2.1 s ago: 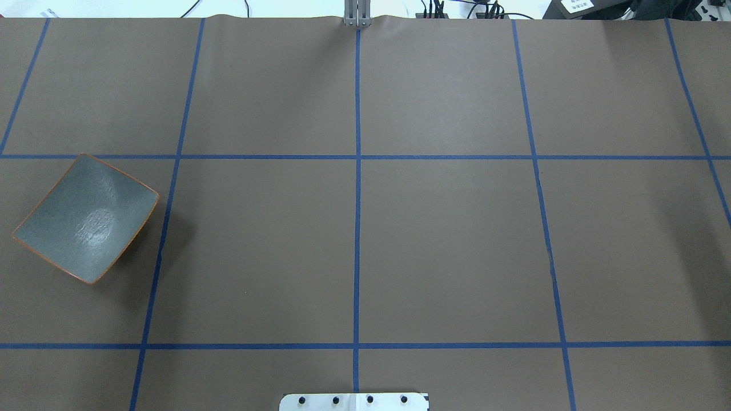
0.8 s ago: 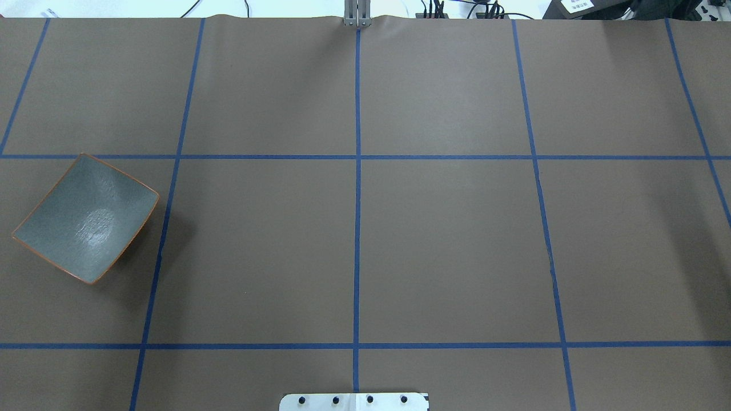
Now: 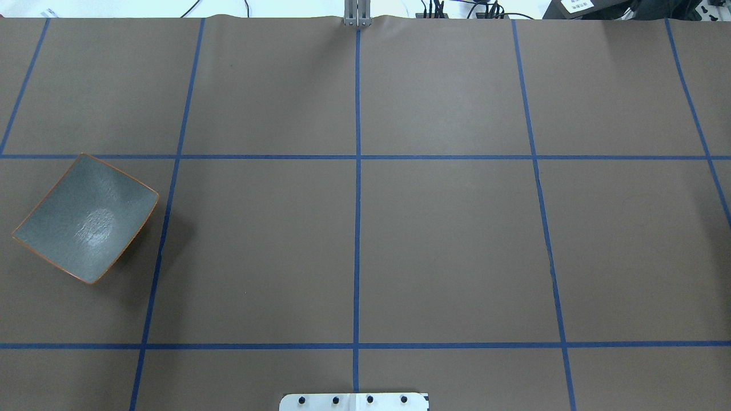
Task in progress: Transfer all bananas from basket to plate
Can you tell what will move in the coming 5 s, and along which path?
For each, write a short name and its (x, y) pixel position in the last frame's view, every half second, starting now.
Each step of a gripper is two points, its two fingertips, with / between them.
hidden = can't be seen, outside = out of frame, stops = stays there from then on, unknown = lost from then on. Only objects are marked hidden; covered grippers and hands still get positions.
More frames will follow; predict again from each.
yellow banana: hidden hidden hidden hidden hidden (725, 47) (666, 53) (589, 62) (511, 76) (428, 109) (365, 127)
robot's left gripper: outside outside outside outside outside outside outside (73, 74)/(108, 70) (153, 90)/(188, 58) (202, 112)/(232, 65) (240, 146)/(269, 99)
robot's right gripper: outside outside outside outside outside outside (651, 57)/(671, 51) (574, 63)/(592, 57) (503, 89)/(521, 79) (419, 128)/(436, 112) (361, 151)/(375, 131)

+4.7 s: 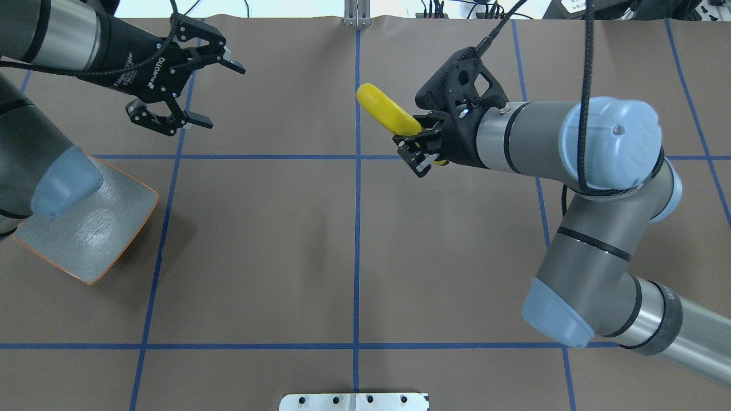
yellow banana: (400, 122) (348, 129) (330, 139) (316, 149) (310, 153) (305, 156) (299, 154) (268, 186) (201, 195) (156, 194) (112, 193)
robot's left gripper: (213, 122)/(243, 73) (250, 155)/(280, 108) (271, 161)/(301, 113) (272, 161)/(302, 113) (275, 159)/(302, 118) (285, 150)/(297, 130) (278, 150)/(291, 130) (241, 169)/(254, 150) (173, 175)/(186, 160) (120, 166)/(133, 154) (72, 167)/(83, 156)
robot's right gripper: (396, 141)/(412, 123) (350, 152)/(364, 131) (336, 162)/(350, 140) (325, 175)/(339, 153) (319, 181)/(334, 158) (312, 189)/(337, 156) (322, 167)/(363, 128) (417, 100)/(462, 76) (539, 63)/(582, 44) (639, 52)/(678, 29) (680, 48)/(717, 23)

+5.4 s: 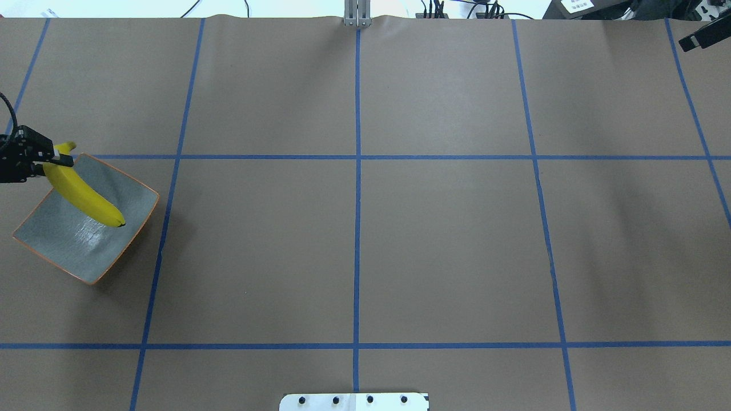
yellow banana: (81, 192) (88, 200) (95, 207) stops
robot's left gripper: (61, 173)/(72, 163) (59, 176)/(71, 164) (52, 174)/(75, 152) (45, 154)/(66, 135) (45, 150)/(66, 135) stops
robot's right gripper: (683, 46)/(720, 20) (685, 43)/(722, 17) (691, 45)/(728, 20) outside outside outside outside outside outside outside outside

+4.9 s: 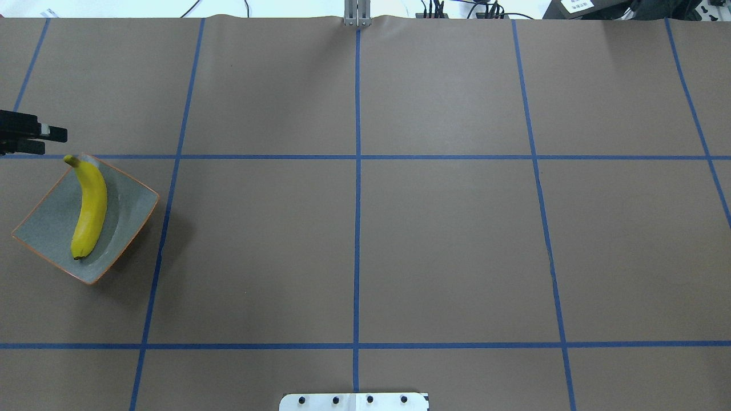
greenish-yellow banana: hidden hidden hidden hidden hidden hidden hidden (696, 14) (541, 55) (449, 84) (384, 108)
robot's left gripper: (46, 148)/(67, 137) (46, 148)/(67, 137) (45, 149)/(66, 138) (45, 150)/(66, 138) (50, 145)/(70, 134) (87, 112)/(106, 103) (173, 91)/(196, 79) (214, 101)/(248, 74) (247, 117)/(284, 76) (251, 127)/(284, 79) (252, 139)/(283, 91)
robot's right gripper: outside outside outside outside outside outside outside (708, 43)/(723, 36) (546, 89)/(559, 78) (423, 125)/(438, 111) (362, 146)/(377, 130)

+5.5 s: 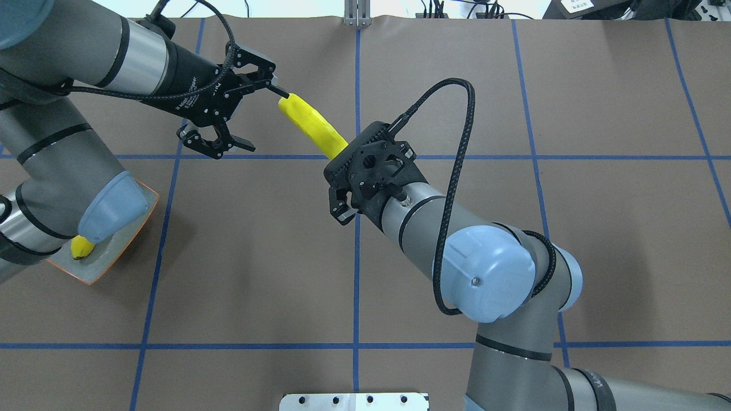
greenish-yellow banana: (320, 131) (311, 140) (303, 149) (295, 157) (291, 160) (269, 177) (216, 177) (164, 175) (124, 164) (91, 154) (79, 165)
robot's left gripper: (254, 144)/(284, 96) (256, 146)/(286, 98) (264, 155)/(294, 110) (282, 148)/(295, 129) (281, 148)/(294, 130) (255, 159)/(269, 143) (203, 159)/(217, 144) (157, 147)/(170, 136) (119, 131)/(133, 124) (84, 126)/(97, 122) (76, 137)/(89, 136)
robot's right gripper: (337, 169)/(354, 154) (327, 193)/(343, 177) (316, 195)/(333, 178) (314, 195)/(332, 178) (303, 204)/(342, 166) (325, 167)/(373, 127) (426, 95)/(472, 65) (526, 56)/(570, 27) (626, 40)/(666, 5) (700, 41)/outside (709, 44)/outside

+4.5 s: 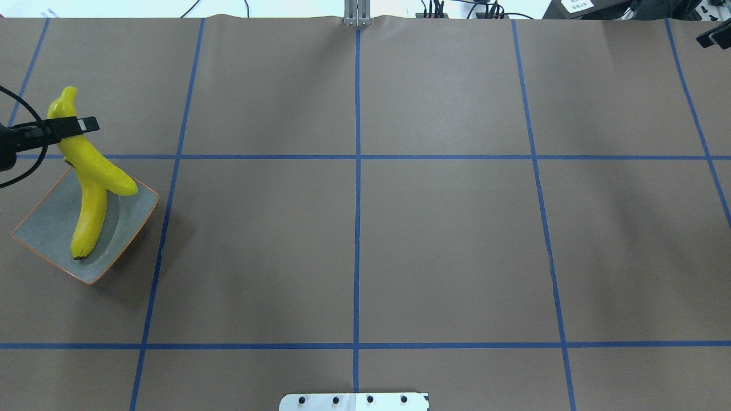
greenish-yellow banana: (89, 153) (80, 167) (97, 197) (118, 178) (113, 188) stops
square grey plate: (87, 218) (88, 218) (93, 214) (98, 208) stops
robot's left gripper: (82, 126)/(96, 122) (77, 139)/(90, 138) (94, 175)/(103, 175) (92, 182)/(108, 181) (90, 182)/(112, 181) (75, 178)/(98, 176) (48, 151)/(80, 155) (58, 137)/(92, 141) (69, 131)/(102, 135) (75, 126)/(108, 132) (80, 125)/(113, 130)
robot's right gripper: (701, 42)/outside (709, 44)/outside (710, 42)/outside (708, 39)/outside (708, 38)/outside outside outside outside outside outside outside

